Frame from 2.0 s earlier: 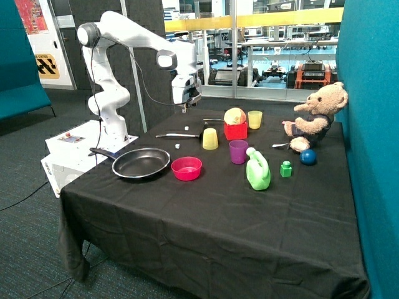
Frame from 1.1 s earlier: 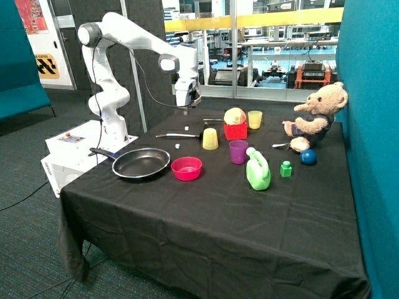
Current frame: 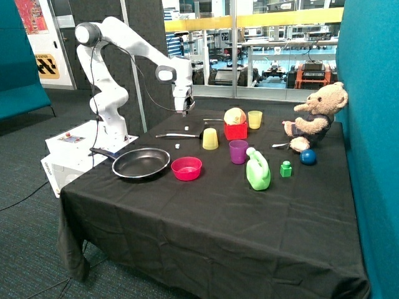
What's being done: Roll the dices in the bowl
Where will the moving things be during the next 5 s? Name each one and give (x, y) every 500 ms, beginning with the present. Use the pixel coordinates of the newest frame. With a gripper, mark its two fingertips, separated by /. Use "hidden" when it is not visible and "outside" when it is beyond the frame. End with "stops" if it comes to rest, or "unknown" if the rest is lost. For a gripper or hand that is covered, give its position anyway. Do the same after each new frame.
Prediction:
gripper: (186, 116)/(187, 114) (184, 119)/(186, 117) (182, 121)/(184, 119) (181, 124)/(183, 122) (182, 126)/(184, 123) (183, 128)/(185, 125) (184, 129)/(186, 127) stops

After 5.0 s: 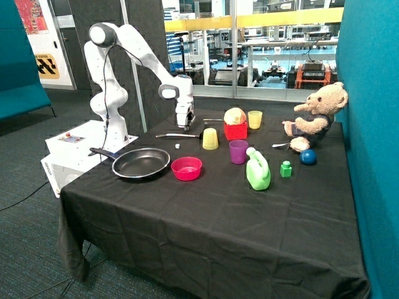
small white die: (186, 128) (186, 128) (187, 119) (190, 107) (191, 102) (194, 102) (196, 105) (196, 110) (196, 119) (194, 126) (187, 134)
gripper: (187, 130)/(188, 129) (187, 129)/(188, 128) (188, 120)/(189, 119) (190, 109)/(191, 109) (192, 104)/(193, 103) (194, 104)/(195, 103) (196, 105)/(198, 104) (195, 111)/(197, 110) (196, 120)/(198, 118) (194, 127)/(196, 126) (186, 135)/(188, 133)

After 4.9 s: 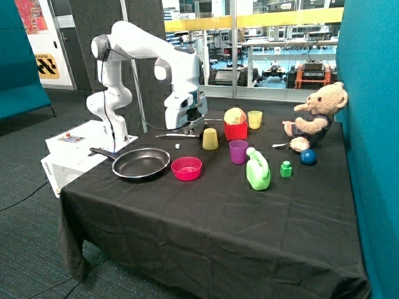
small white die: (188, 133) (184, 137) (182, 140) (190, 158) (195, 169) stops
gripper: (188, 133)/(190, 132) (180, 139)/(183, 137) (182, 140)/(184, 139) (182, 141)/(185, 139) (182, 141)/(185, 139) (181, 136)/(183, 135) (178, 134)/(183, 130) (178, 134)/(182, 130) (177, 137)/(181, 133) (177, 141)/(180, 138) (178, 143)/(180, 140)

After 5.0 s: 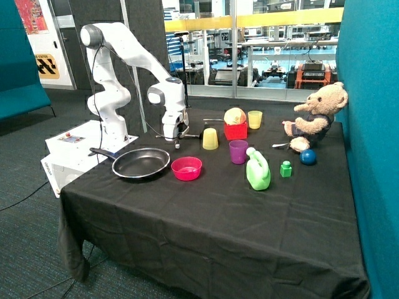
small white die: (177, 146) (177, 146) (177, 146) (177, 146) (177, 146) (177, 146) (177, 141) (181, 131) (188, 123) (193, 121) (193, 125)
gripper: (178, 143)/(180, 140) (177, 146)/(180, 143) (175, 148)/(178, 144) (176, 149)/(178, 145) (176, 149)/(178, 146) (176, 148)/(177, 147) (176, 145)/(177, 143) (181, 132)/(182, 131) (191, 122)/(192, 121) (195, 122)/(196, 120) (193, 125)/(195, 124)

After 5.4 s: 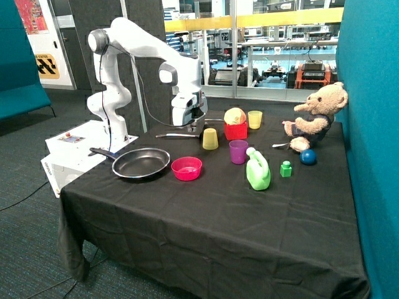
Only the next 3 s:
small white die: (191, 130) (187, 135) (187, 144) (189, 156) (190, 166) stops
gripper: (191, 130)/(193, 129) (187, 136)/(189, 135) (185, 141)/(187, 140) (185, 144)/(188, 143) (185, 146)/(189, 143) (181, 147)/(191, 141) (180, 142)/(189, 136)

